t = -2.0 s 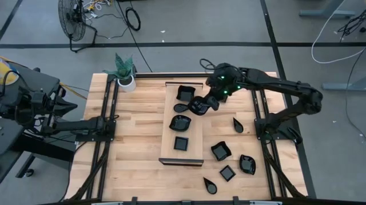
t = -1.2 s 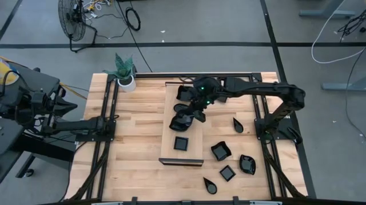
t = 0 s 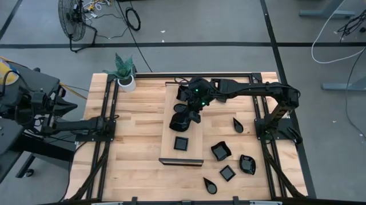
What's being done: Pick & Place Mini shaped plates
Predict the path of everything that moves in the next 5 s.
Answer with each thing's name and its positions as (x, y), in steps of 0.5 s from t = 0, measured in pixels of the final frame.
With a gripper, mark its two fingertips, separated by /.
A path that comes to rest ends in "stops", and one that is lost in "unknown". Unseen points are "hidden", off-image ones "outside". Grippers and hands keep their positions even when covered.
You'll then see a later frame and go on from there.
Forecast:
robot's right gripper: (183, 115)/(183, 114) (184, 115)/(184, 111) (191, 103)/(192, 99) (211, 90)/(215, 87) (223, 90)/(227, 90) (228, 95)/(233, 96) (225, 95)/(230, 97) (224, 97)/(228, 98) (223, 97)/(227, 98) stops

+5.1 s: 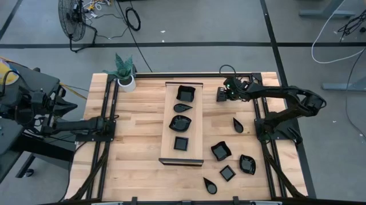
small black square dish: (222, 96) (226, 94) (228, 89) (216, 97) (205, 113) (195, 133) (190, 140) (187, 140) (184, 140) (182, 142) (181, 143)
robot's right gripper: (225, 95)/(225, 95) (230, 92)/(230, 92) (233, 88)/(233, 88) (221, 95)/(221, 95) (210, 110)/(210, 110) (200, 132)/(200, 132) (195, 139)/(195, 139) (187, 140)/(187, 140) (188, 139)/(188, 139) stops

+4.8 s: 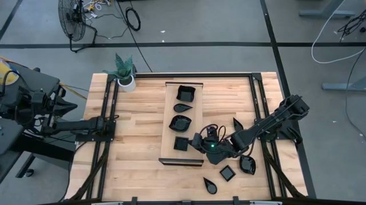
robot's right gripper: (187, 142)/(188, 142) (188, 143)/(190, 143) (196, 142)/(198, 140) (209, 147)/(211, 144) (222, 148)/(224, 146) (228, 144)/(230, 142) (223, 147)/(226, 144) (222, 146)/(225, 144) (223, 146)/(223, 145) (223, 145)/(223, 145) (228, 139)/(228, 139)

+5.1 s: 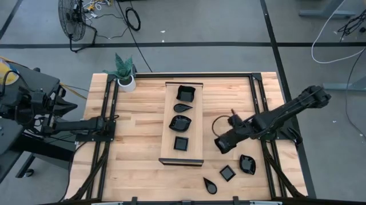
black wavy square bowl: (225, 143) (214, 128) (202, 110) (192, 89) (190, 90) (188, 90) (186, 91) stops
robot's right gripper: (228, 136)/(228, 136) (219, 122)/(219, 122) (207, 106)/(207, 106) (198, 87)/(198, 87) (192, 88)/(192, 88) (193, 88)/(193, 88) (193, 88)/(194, 89) (193, 88)/(195, 89) (193, 86)/(196, 88) (200, 89)/(204, 88) (217, 93)/(220, 90)

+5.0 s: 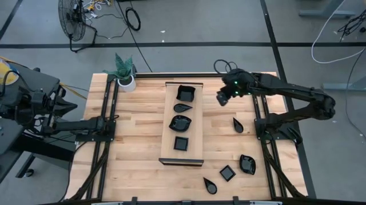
robot's right gripper: (217, 93)/(220, 90) (234, 104)/(237, 101) (237, 118)/(239, 114) (233, 117)/(231, 113) (233, 116)/(228, 115) (236, 121)/(231, 120) (235, 122)/(231, 122) (235, 122)/(230, 123) (233, 122)/(232, 123) (233, 122)/(232, 122) (232, 120)/(232, 120)

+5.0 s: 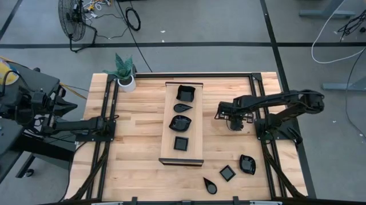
black teardrop dish: (234, 123) (224, 116) (213, 107) (200, 104) (188, 109) (182, 105) stops
robot's right gripper: (232, 120)/(232, 120) (226, 112)/(226, 112) (217, 102)/(217, 102) (205, 102)/(205, 102) (194, 109)/(194, 109) (188, 106)/(188, 106) (190, 103)/(190, 103) (189, 104)/(189, 104) (189, 106)/(189, 105) (187, 106)/(188, 104) (192, 105)/(192, 101)

